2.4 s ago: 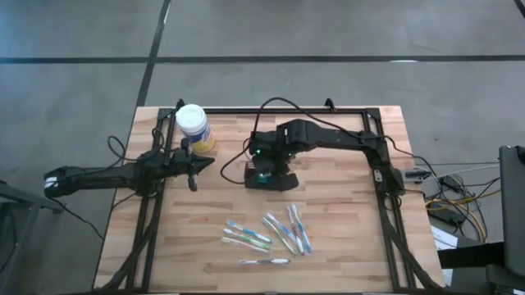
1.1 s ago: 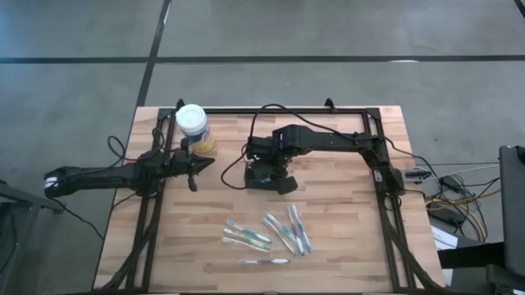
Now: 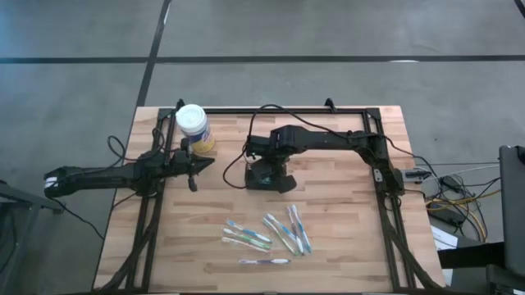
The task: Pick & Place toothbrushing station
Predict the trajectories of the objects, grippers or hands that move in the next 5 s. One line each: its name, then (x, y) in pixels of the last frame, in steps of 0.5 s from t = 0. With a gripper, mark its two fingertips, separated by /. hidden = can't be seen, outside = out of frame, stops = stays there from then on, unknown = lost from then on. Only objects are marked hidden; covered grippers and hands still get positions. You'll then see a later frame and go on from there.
robot's right gripper: (268, 179)/(266, 175) (270, 181)/(267, 177) (269, 181)/(266, 178) (269, 181)/(266, 177) (268, 181)/(263, 175) (269, 182)/(263, 174) (259, 165)/(255, 156) (288, 144)/(288, 143) (318, 162)/(318, 161) (324, 166)/(324, 166) (327, 166)/(327, 166)

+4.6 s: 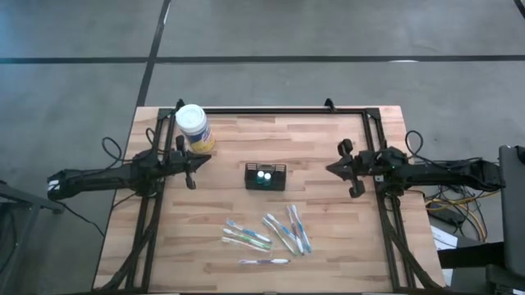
blue and white toothbrush: (302, 229) (302, 229) (302, 229) (302, 229) (302, 229) (302, 229) (303, 229) (303, 229) (305, 229) (309, 224) (305, 199)
robot's right gripper: (327, 167)/(327, 167) (327, 166)/(326, 166) (315, 169)/(315, 168) (305, 193)/(305, 192) (294, 217)/(296, 207) (297, 220)/(303, 207) (297, 219)/(303, 207) (292, 220)/(299, 210) (297, 224)/(303, 215) (299, 221)/(300, 219) (287, 207)/(288, 207)

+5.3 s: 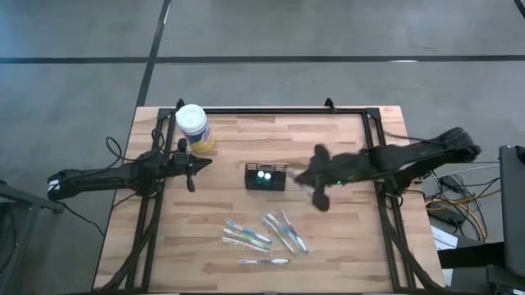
blue and white toothbrush: (301, 182) (319, 170) (328, 171) (332, 173) (335, 172) (339, 165) (319, 154) (299, 153) (281, 154) (285, 159) (280, 162)
robot's right gripper: (294, 181)/(294, 180) (320, 169)/(320, 169) (330, 172)/(329, 171) (335, 173)/(335, 173) (338, 172)/(338, 172) (342, 165)/(342, 164) (321, 155)/(321, 155) (286, 147)/(286, 147) (280, 153)/(280, 153) (284, 160)/(284, 159) (277, 160)/(277, 160)

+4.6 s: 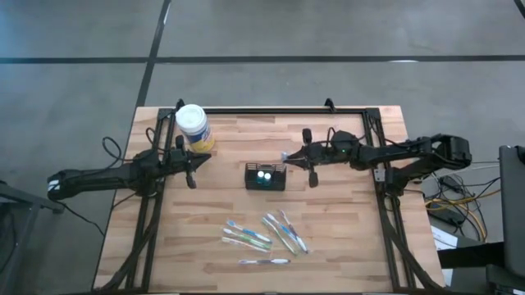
blue and white toothbrush: (284, 159) (278, 163) (276, 166) (276, 167) stops
robot's left gripper: (211, 156)/(211, 156) (211, 156)/(211, 157) (211, 156)/(211, 157) (211, 156)/(211, 157) (211, 156)/(211, 156) (211, 156)/(211, 156) (212, 159)/(212, 160) (218, 180)/(218, 180) (224, 213)/(221, 221) (235, 218)/(233, 227) (235, 219)/(232, 229)
robot's right gripper: (283, 160)/(283, 159) (276, 162)/(276, 161) (273, 165)/(273, 165) (274, 166)/(274, 163) (284, 160)/(283, 152) (338, 147)/(338, 144) (338, 158)/(338, 158) (335, 159)/(335, 159) stops

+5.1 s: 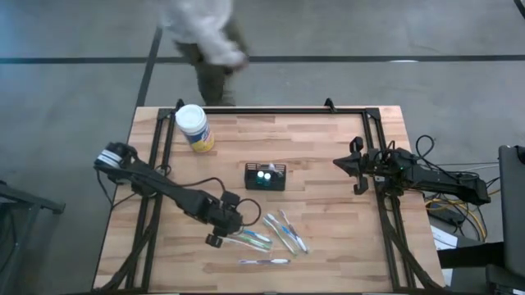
light blue and white toothbrush: (249, 232) (249, 232) (249, 232) (250, 219) (248, 194) (254, 178) (249, 171) stops
robot's left gripper: (237, 220)/(233, 229) (243, 223)/(238, 232) (240, 225)/(240, 226) (243, 216)/(243, 216) (241, 186)/(241, 187) (242, 171)/(242, 171) (241, 167)/(241, 167) (242, 167)/(242, 167) (241, 167)/(241, 167) (241, 163)/(241, 163) (241, 161)/(241, 161)
robot's right gripper: (333, 161)/(333, 161) (333, 161)/(333, 161) (335, 160)/(335, 160) (336, 159)/(336, 159) (335, 167)/(334, 166) (291, 186)/(286, 176) (264, 187)/(260, 176) (254, 190)/(251, 179) (256, 178)/(253, 167) (251, 178)/(247, 167) (246, 177)/(244, 171)

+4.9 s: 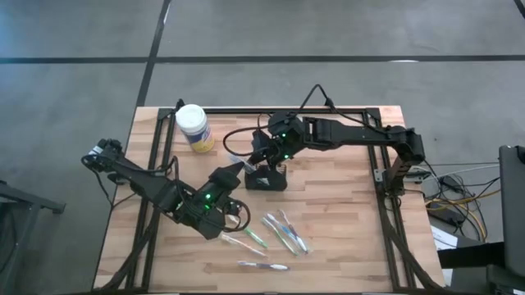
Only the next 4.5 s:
light blue and white toothbrush: (248, 170) (249, 170) (249, 171) (250, 171) (246, 170) (244, 171) (245, 173) (246, 173) (219, 160) (200, 152)
robot's left gripper: (241, 161)/(241, 161) (241, 163)/(241, 163) (215, 164)/(217, 171) (211, 164)/(214, 185) (228, 156)/(230, 180) (244, 156)/(246, 180) (244, 167)/(244, 174) (244, 171)/(244, 172) (215, 153)/(216, 154) (195, 146)/(195, 147)
robot's right gripper: (246, 178)/(244, 169) (247, 172)/(246, 172) (258, 164)/(258, 164) (246, 168)/(246, 168) (238, 167)/(238, 166) (237, 168)/(237, 168) (238, 170)/(238, 170) (239, 174)/(239, 171) (268, 159)/(266, 142) (316, 144)/(316, 139)

